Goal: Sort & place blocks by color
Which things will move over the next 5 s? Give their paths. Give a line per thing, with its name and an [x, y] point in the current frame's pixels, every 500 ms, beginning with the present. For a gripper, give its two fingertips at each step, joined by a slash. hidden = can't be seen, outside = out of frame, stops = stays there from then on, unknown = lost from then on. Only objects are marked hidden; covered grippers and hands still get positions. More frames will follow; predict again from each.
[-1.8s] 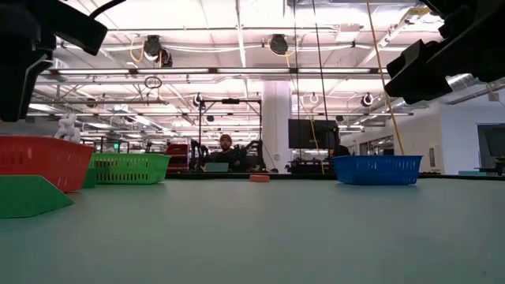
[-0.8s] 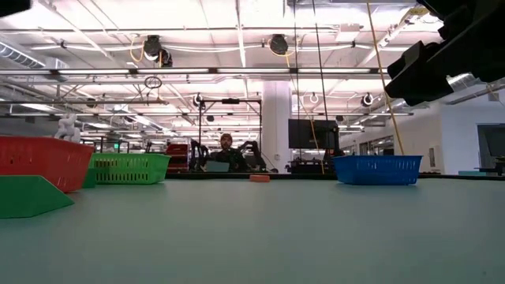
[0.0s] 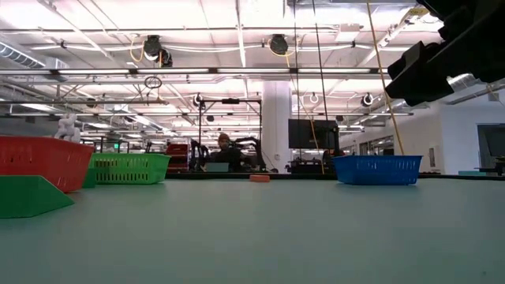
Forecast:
robot's left gripper: outside outside outside outside outside [13, 106]/outside [149, 111]/[160, 110] [117, 130]/[132, 135] [84, 141]/[103, 154] [80, 153]/[99, 168] [74, 167]/[92, 182]
robot's right gripper: [427, 73]/[391, 94] [427, 75]/[391, 95] [426, 75]/[390, 95] [425, 75]/[390, 95] [425, 75]/[390, 95] [415, 76]/[384, 95] [386, 73]/[368, 92] [387, 75]/[369, 93] [397, 83]/[375, 99] [341, 89]/[335, 93] [321, 98]/[320, 97]

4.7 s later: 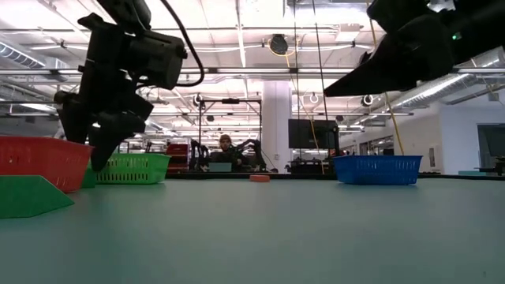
green cube: [86, 178] [85, 178] [85, 178] [100, 168] [154, 129] [248, 83] [231, 175] [194, 179] [172, 181] [172, 181] [231, 182]
robot's left gripper: [75, 156]/[94, 172] [77, 170]/[94, 185] [83, 178]/[95, 187] [88, 177]/[95, 181] [157, 138]/[164, 137] [268, 49]/[274, 37] [280, 34]/[285, 22] [250, 67]/[253, 64] [194, 105]/[196, 105] [128, 166]/[129, 166] [193, 172]/[196, 168]
robot's right gripper: [329, 92]/[326, 94] [319, 99]/[319, 98] [320, 101]/[320, 101] [326, 112]/[324, 110] [323, 103]/[322, 102] [309, 58]/[309, 45] [304, 14]/[307, 2] [295, 64]/[291, 74] [249, 89]/[249, 99] [234, 104]/[237, 111] [241, 124]/[242, 127]

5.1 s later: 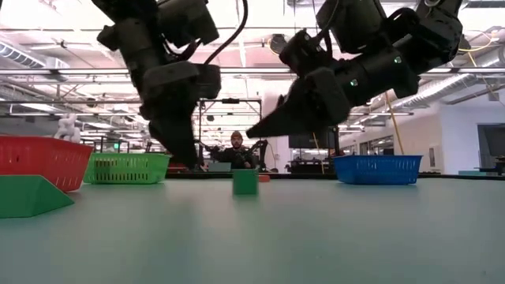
green cube: [245, 182] [251, 182] [251, 182] [250, 182] [257, 148] [313, 115] hidden hidden hidden hidden hidden
robot's left gripper: [193, 168]/[196, 164] [165, 173]/[166, 172] [174, 170]/[176, 169] [203, 153]/[207, 153] [218, 136]/[222, 134] [237, 17]/[244, 10] [239, 54]/[247, 51] [234, 74]/[242, 75] [228, 72]/[235, 73] [223, 64]/[230, 64] [218, 63]/[224, 63]
robot's right gripper: [249, 137]/[248, 137] [256, 161]/[253, 158] [254, 181]/[250, 177] [252, 190]/[249, 188] [251, 159]/[250, 159] [315, 103]/[318, 101] [361, 126]/[366, 123] [370, 135]/[376, 133] [360, 135]/[378, 131] [297, 113]/[312, 120] [260, 128]/[276, 134]

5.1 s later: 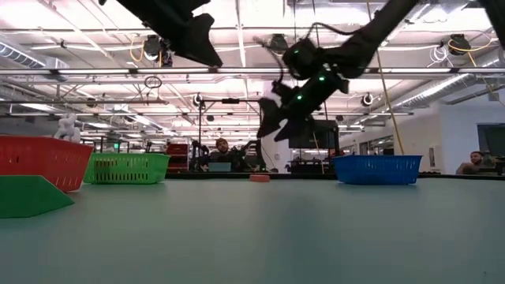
red rectangular block: [260, 178] [260, 178] [260, 178] [258, 178] [258, 178] [258, 178] [258, 178] [259, 178] [269, 179] [277, 180] [277, 180]
robot's left gripper: [216, 65]/[222, 65] [205, 72]/[211, 73] [204, 72]/[211, 73] [205, 71]/[211, 72] [203, 74]/[209, 74] [203, 74]/[208, 74] stops
robot's right gripper: [258, 136]/[275, 139] [256, 167]/[274, 169] [258, 173]/[273, 173] [268, 175]/[268, 175] [256, 157]/[259, 158] [248, 143]/[262, 148] [244, 160]/[258, 162] [251, 173]/[264, 175] [263, 175]/[274, 176] [272, 171]/[283, 171] [272, 155]/[282, 154]

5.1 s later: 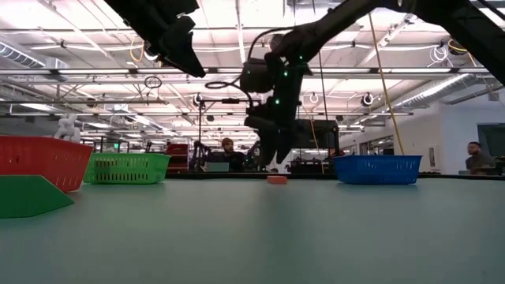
red rectangular block: [277, 180] [295, 181] [323, 183] [338, 183] [338, 183] [338, 183] [337, 183] [333, 183] [328, 182] stops
robot's right gripper: [270, 162]/[280, 161] [303, 194]/[312, 192] [327, 166]/[336, 165] [357, 172]/[356, 171] [363, 167]/[327, 158] [355, 175]/[322, 165] [353, 186]/[319, 174] [353, 192]/[336, 187] [341, 183]/[331, 179] [320, 137]/[317, 136] [314, 159]/[301, 152]

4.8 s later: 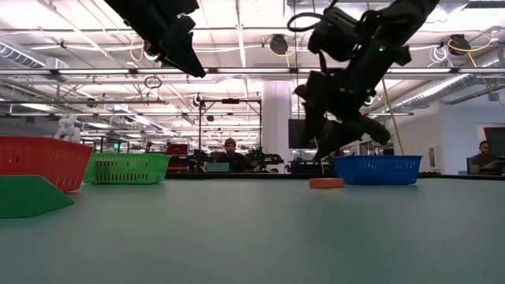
red rectangular block: [327, 183] [327, 183] [327, 183] [327, 183] [320, 168] [294, 91] [283, 36] [286, 32] [285, 36] [283, 43] [289, 49]
robot's left gripper: [200, 76]/[205, 76] [200, 76]/[205, 76] [200, 76]/[205, 76] [200, 76]/[205, 76] [202, 73]/[208, 73] [241, 11]/[242, 6] [250, 18]/[247, 21] [258, 22]/[254, 40] [267, 10]/[259, 32] [289, 36]/[281, 65] [289, 47]/[287, 52]
robot's right gripper: [316, 157]/[302, 146] [317, 157]/[307, 156] [332, 173]/[318, 169] [337, 191]/[324, 187] [331, 175]/[325, 174] [286, 73]/[282, 78] [284, 35]/[278, 44] [290, 26]/[283, 41] [288, 38]/[282, 51] [286, 39]/[280, 52] [289, 42]/[282, 56]

